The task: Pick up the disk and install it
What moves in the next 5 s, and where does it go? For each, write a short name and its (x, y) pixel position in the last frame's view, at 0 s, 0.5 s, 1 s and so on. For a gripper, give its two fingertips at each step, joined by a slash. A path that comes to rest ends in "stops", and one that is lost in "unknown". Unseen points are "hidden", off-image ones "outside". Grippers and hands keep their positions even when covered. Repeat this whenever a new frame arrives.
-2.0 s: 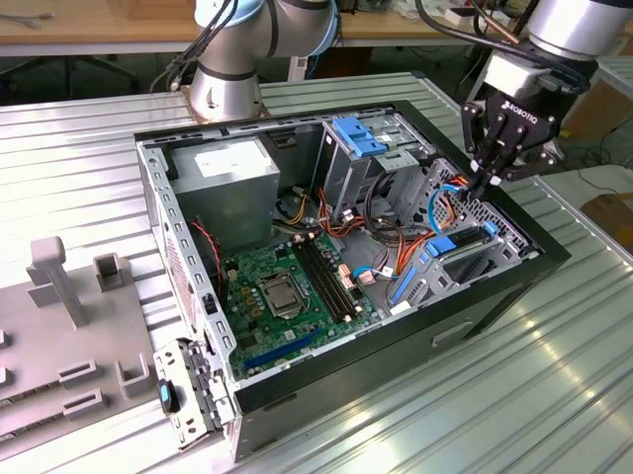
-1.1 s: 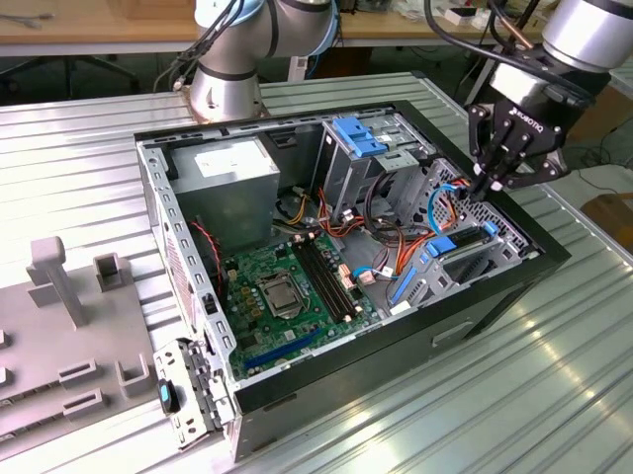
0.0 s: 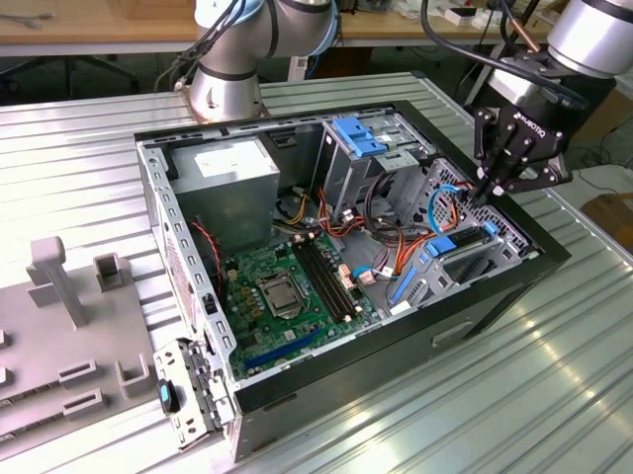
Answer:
gripper: (483, 196)/(487, 201) (480, 198)/(484, 202) (484, 205)/(488, 210) (482, 209)/(486, 213) (483, 215)/(487, 219) (479, 218)/(484, 223) stops

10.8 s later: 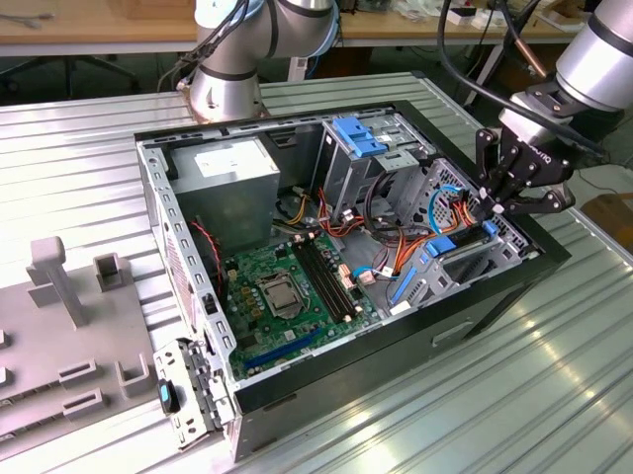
gripper: (483, 212)/(483, 213) (483, 212)/(483, 213) (484, 212)/(484, 212) (489, 205)/(490, 206) (488, 195)/(489, 196) (478, 183)/(478, 184) (478, 176)/(478, 176) (476, 177)/(476, 177) (476, 177)/(476, 177) (473, 176)/(477, 180) (468, 172)/(481, 185)

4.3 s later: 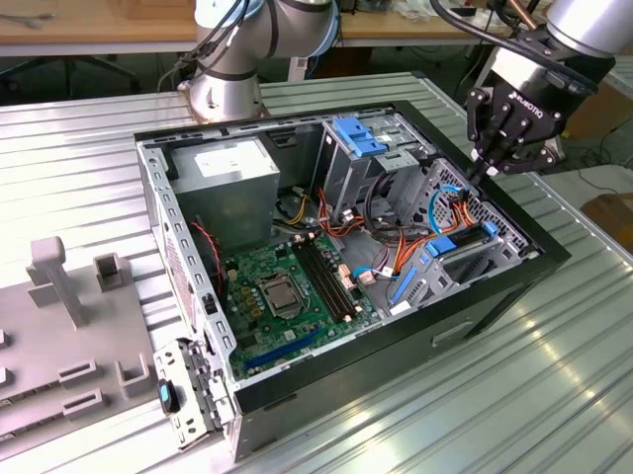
gripper: (475, 177)/(476, 178) (470, 174)/(480, 183) (464, 172)/(482, 188) (461, 175)/(479, 190) (456, 174)/(475, 188) (461, 180)/(481, 193) (460, 180)/(480, 193) (459, 180)/(479, 193) (463, 185)/(472, 191) stops

